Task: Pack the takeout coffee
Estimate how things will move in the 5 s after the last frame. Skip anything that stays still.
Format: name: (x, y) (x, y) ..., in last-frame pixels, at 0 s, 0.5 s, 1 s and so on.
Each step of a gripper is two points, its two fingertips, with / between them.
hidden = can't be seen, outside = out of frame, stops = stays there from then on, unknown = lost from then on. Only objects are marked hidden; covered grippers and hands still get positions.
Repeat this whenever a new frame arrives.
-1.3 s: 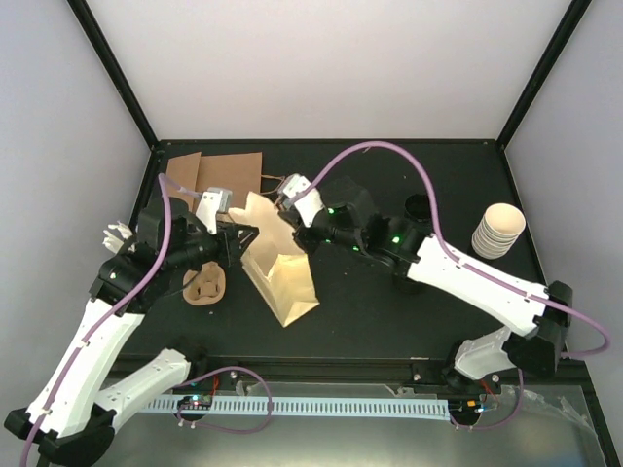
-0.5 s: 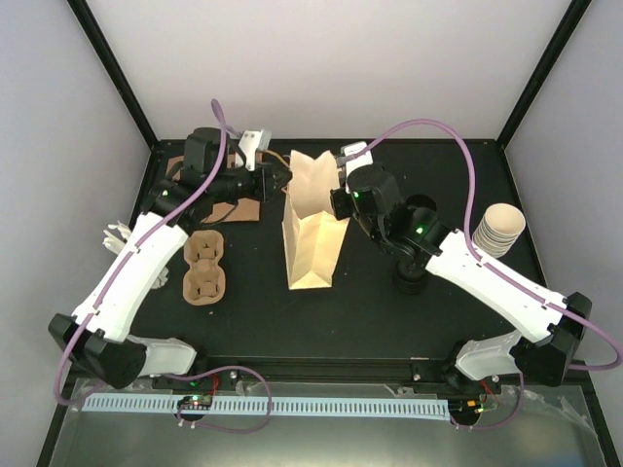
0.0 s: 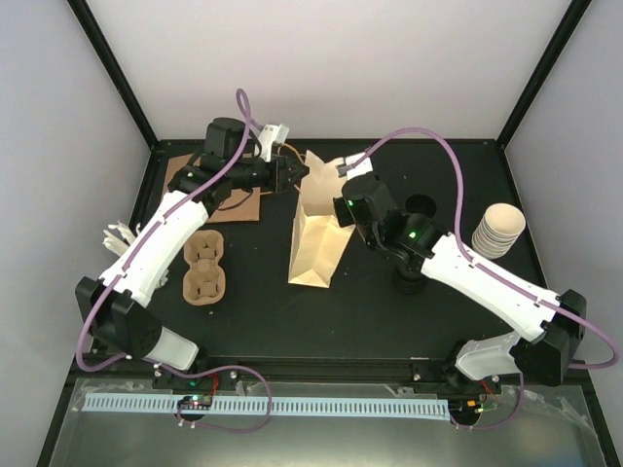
cream paper bag: (320, 219) (324, 221) (327, 223) stops
brown pulp cup carrier: (203, 268) (203, 268) (203, 268) (203, 268) (203, 268) (203, 268) (205, 268) (210, 268) (232, 264) (261, 274) (276, 279)
brown pulp cup carrier: (203, 268) (203, 268) (203, 268) (203, 268) (203, 268) (203, 268) (205, 268) (210, 267) (231, 263) (260, 273) (275, 278)
left gripper: (310, 169)/(309, 173) (290, 191)/(289, 198) (270, 212)/(269, 222) (250, 233)/(249, 247) (235, 254)/(227, 262) (220, 275)/(205, 278) (218, 274)/(206, 276) (219, 273)/(212, 274) (243, 269)/(239, 273) (270, 277)/(266, 282) (286, 282)/(283, 288)
right gripper: (335, 204)/(336, 209) (335, 199)/(337, 205) (334, 193)/(337, 201) (334, 188)/(338, 198) (352, 212)/(358, 225) (370, 238)/(378, 254) (372, 238)/(380, 255) (372, 243)/(379, 260) (360, 276)/(368, 292) (349, 303)/(361, 316) (349, 305)/(360, 317)

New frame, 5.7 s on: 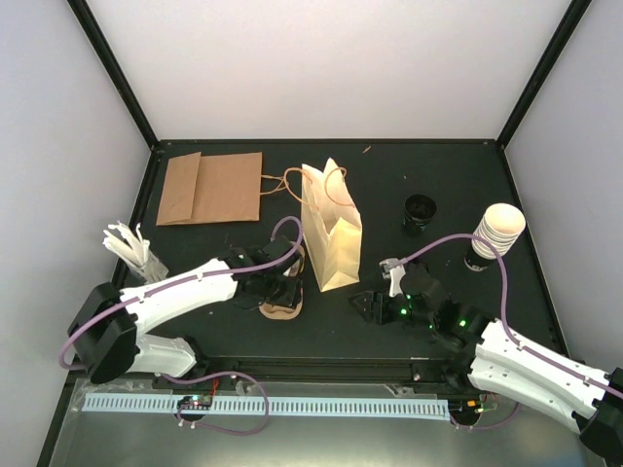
left gripper: (297, 286)/(291, 290) (298, 286)/(291, 290) (299, 286)/(292, 290) (301, 285)/(296, 290) (307, 286)/(302, 294) (307, 292)/(298, 301) (307, 297)/(295, 308) (307, 298)/(294, 309) (308, 298)/(294, 309) (308, 295)/(298, 304) (309, 290)/(305, 296)
right gripper: (349, 299)/(358, 312) (351, 299)/(360, 312) (352, 298)/(360, 312) (346, 299)/(355, 313) (336, 297)/(346, 310) (337, 297)/(347, 310) (339, 297)/(348, 310) (340, 298)/(348, 311) (340, 298)/(349, 311) (333, 297)/(342, 311) (322, 296)/(330, 309)

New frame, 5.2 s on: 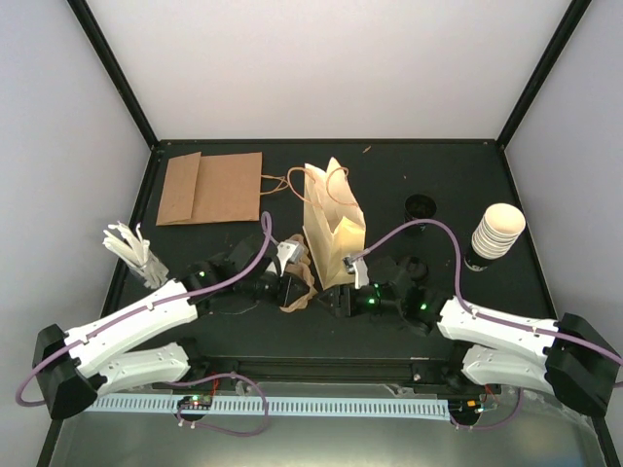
brown pulp cup carrier: (298, 273) (300, 278) (301, 279) (300, 279) (299, 278) (298, 278) (296, 285) (295, 291) (294, 298) (294, 307) (295, 314)
brown pulp cup carrier: (296, 272) (298, 277) (299, 278) (297, 278) (296, 277) (295, 277) (294, 284) (293, 290) (292, 297) (293, 306) (294, 312)
left gripper: (310, 287)/(308, 292) (311, 288)/(308, 293) (311, 288)/(309, 293) (306, 287)/(304, 292) (301, 286)/(299, 291) (297, 287)/(295, 291) (297, 295)/(295, 300) (298, 304)/(294, 309) (299, 312)/(295, 317) (303, 317)/(300, 322) (307, 316)/(303, 320)

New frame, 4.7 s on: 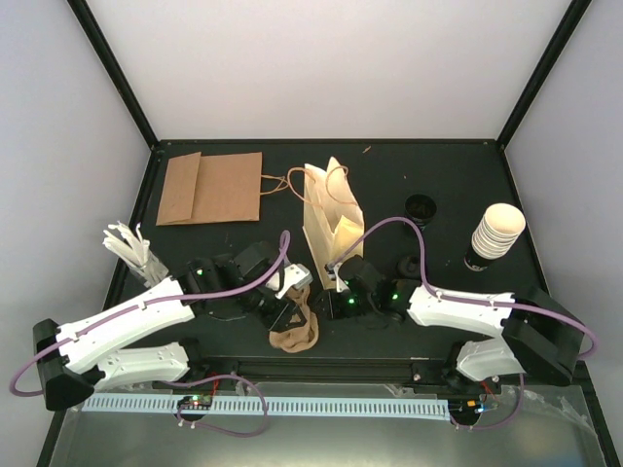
brown pulp cup carrier: (294, 311) (294, 314) (292, 316) (290, 318) (287, 314) (285, 310) (288, 308) (306, 310) stops
brown pulp cup carrier: (293, 310) (293, 313) (292, 314) (290, 316) (287, 312) (285, 308) (287, 306) (292, 304) (279, 287) (257, 273) (235, 268)
left gripper: (306, 319)/(302, 324) (307, 317)/(303, 322) (308, 320)/(303, 325) (309, 326)/(303, 330) (305, 324)/(299, 328) (302, 321)/(296, 325) (301, 317)/(296, 321) (307, 308)/(303, 314) (294, 290)/(289, 296) (271, 276)/(266, 282) (257, 269)/(249, 274)

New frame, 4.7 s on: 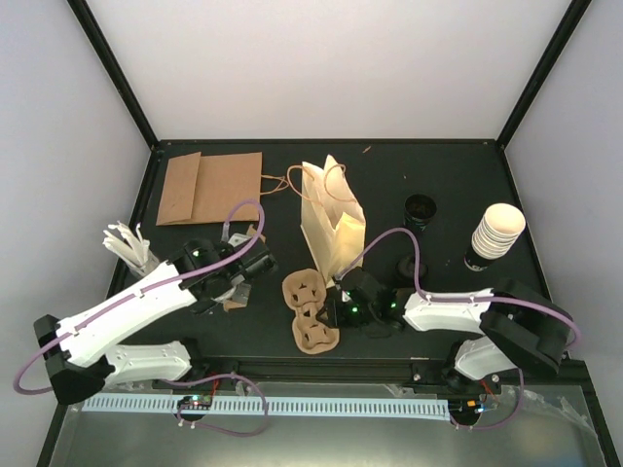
brown pulp cup carrier: (244, 268) (227, 269) (210, 269) (193, 270) stops
left gripper: (260, 270)/(255, 276) (254, 269)/(244, 271) (249, 267)/(234, 266) (243, 265)/(223, 261) (261, 261)/(252, 272) (271, 261)/(269, 280) (275, 263)/(273, 283) (267, 262)/(267, 281) (251, 259)/(255, 278) (241, 257)/(246, 274) (238, 255)/(244, 272)
right gripper: (316, 314)/(318, 319) (323, 310)/(326, 318) (329, 307)/(334, 317) (336, 303)/(341, 316) (339, 289)/(347, 304) (333, 293)/(348, 307) (322, 309)/(340, 319) (314, 315)/(332, 321) (307, 313)/(328, 319) stops

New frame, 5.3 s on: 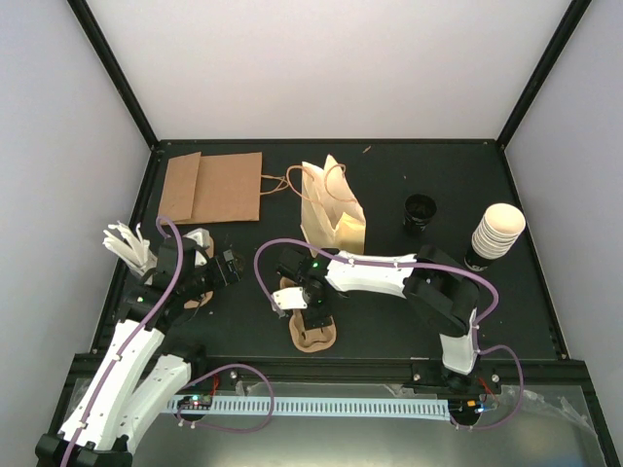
brown pulp cup carrier: (308, 309) (306, 308) (306, 306) (305, 306) (303, 303) (300, 297) (298, 289) (326, 270) (367, 256) (392, 251) (395, 252)
left gripper: (238, 255)/(244, 272) (238, 255)/(244, 272) (236, 254)/(242, 271) (234, 251)/(239, 269) (233, 249)/(238, 267) (230, 245)/(235, 263) (229, 241)/(233, 259) (249, 232)/(252, 250) (298, 216)/(295, 234) (326, 203)/(320, 219) (326, 202)/(322, 214)
right gripper: (306, 315)/(325, 317) (310, 312)/(321, 312) (311, 308)/(318, 308) (311, 309)/(318, 309) (310, 306)/(317, 306) (308, 299)/(315, 299) (308, 292)/(315, 292) (328, 270)/(329, 276) (366, 257)/(363, 264) (393, 253)/(388, 260) (397, 254)/(392, 261)

